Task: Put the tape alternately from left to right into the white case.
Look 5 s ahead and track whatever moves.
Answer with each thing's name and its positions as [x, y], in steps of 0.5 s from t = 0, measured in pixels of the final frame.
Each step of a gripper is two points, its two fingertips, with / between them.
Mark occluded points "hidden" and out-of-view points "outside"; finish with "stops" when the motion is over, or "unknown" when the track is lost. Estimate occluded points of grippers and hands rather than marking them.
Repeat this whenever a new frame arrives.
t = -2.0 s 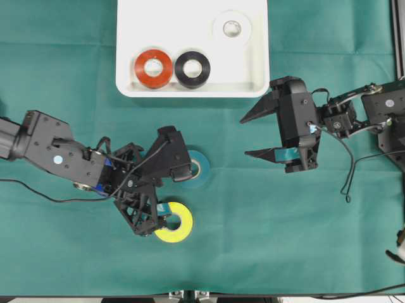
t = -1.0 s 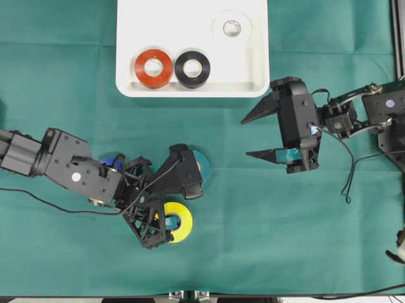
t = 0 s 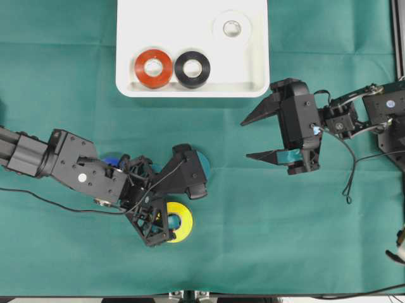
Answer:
yellow tape roll: [173, 222] [174, 220] [174, 221] [171, 200] [179, 127] [180, 67] [185, 40] [187, 26] stops
robot's left gripper: [168, 200]/[173, 219] [171, 205]/[172, 208] [171, 206]/[172, 209] [167, 185]/[168, 188] [179, 115]/[179, 119] [178, 49]/[180, 52] [186, 26]/[187, 29] [189, 13]/[190, 16] [190, 13]/[191, 16] outside/[195, 37] [189, 13]/[191, 57]

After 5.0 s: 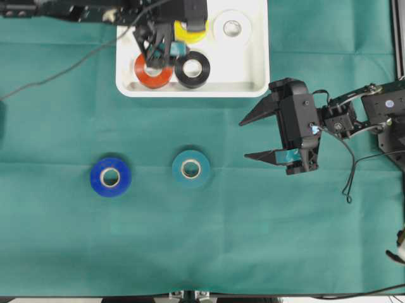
robot's left gripper: [189, 14]/[191, 58] [182, 60]/[177, 106] [166, 96]/[161, 142] [144, 110]/[141, 155] [143, 110]/[140, 155] stops
robot's right gripper: [248, 158]/[243, 123] [248, 158]/[243, 123] [248, 159]/[243, 123] [247, 158]/[243, 123] [246, 158]/[242, 123] [227, 166]/[222, 130] [204, 165]/[201, 131] [191, 168]/[190, 135] [187, 170]/[187, 139] [187, 170]/[186, 140] [185, 162]/[185, 150]

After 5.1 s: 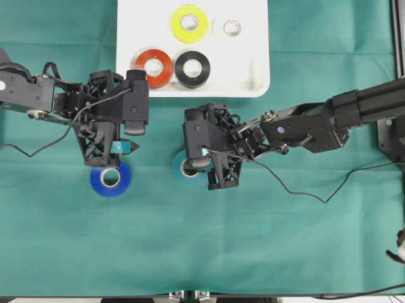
teal tape roll: [190, 167] [186, 164] [186, 150] [188, 114] [196, 81] [223, 76] [231, 72] [234, 68] [236, 64] [236, 63] [234, 68]
robot's right gripper: [185, 162]/[185, 150] [182, 156]/[181, 143] [183, 153]/[182, 139] [185, 113]/[185, 99] [194, 75]/[196, 62] [222, 68]/[225, 55] [231, 65]/[234, 52] [236, 47]/[241, 35] [238, 54]/[242, 42] [235, 59]/[242, 38] [234, 64]/[243, 35]

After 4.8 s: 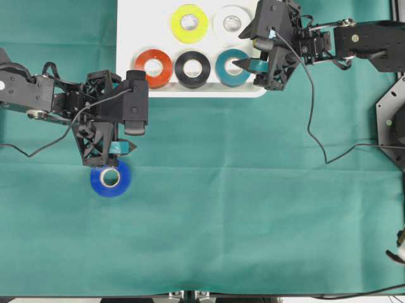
robot's left gripper: [138, 111]/[135, 155] [138, 111]/[135, 155] [137, 111]/[135, 155] [136, 111]/[136, 155] [120, 121]/[124, 164] [106, 138]/[113, 181] [105, 139]/[112, 181] [109, 143]/[115, 185] [111, 145]/[118, 185] [111, 146]/[117, 184] [114, 163]/[114, 166]
robot's right gripper: [234, 64]/[243, 35] [234, 64]/[243, 36] [232, 97]/[236, 67] [238, 131]/[236, 99] stops

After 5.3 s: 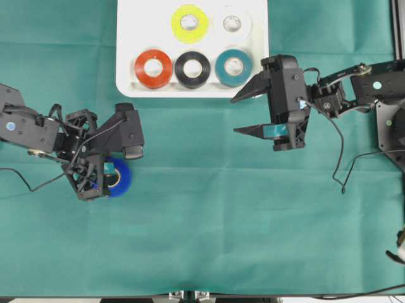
blue tape roll: [111, 177] [115, 176] [125, 132] [135, 88] [143, 38] [146, 23] [148, 22] [151, 23] stops
robot's left gripper: [112, 163]/[113, 166] [115, 160]/[115, 163] [121, 132]/[121, 135] [133, 74]/[134, 77] [139, 22]/[140, 25] [146, 9]/[147, 11] [146, 10]/[147, 12] outside/[155, 25] outside/[157, 30] [133, 1]/[149, 41] [132, 27]/[143, 70]

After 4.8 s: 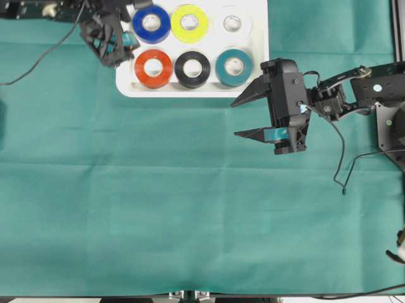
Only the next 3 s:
robot's left gripper: [131, 15]/[144, 56] [130, 55]/[136, 97] [133, 85]/[133, 126] [133, 108]/[129, 148] [130, 110]/[126, 151] [125, 107]/[121, 149] [120, 104]/[115, 146]
robot's right gripper: [238, 136]/[235, 104] [238, 136]/[235, 104] [239, 136]/[236, 105] [241, 137]/[239, 106] [245, 138]/[242, 107] [246, 136]/[243, 105] [256, 133]/[253, 100]

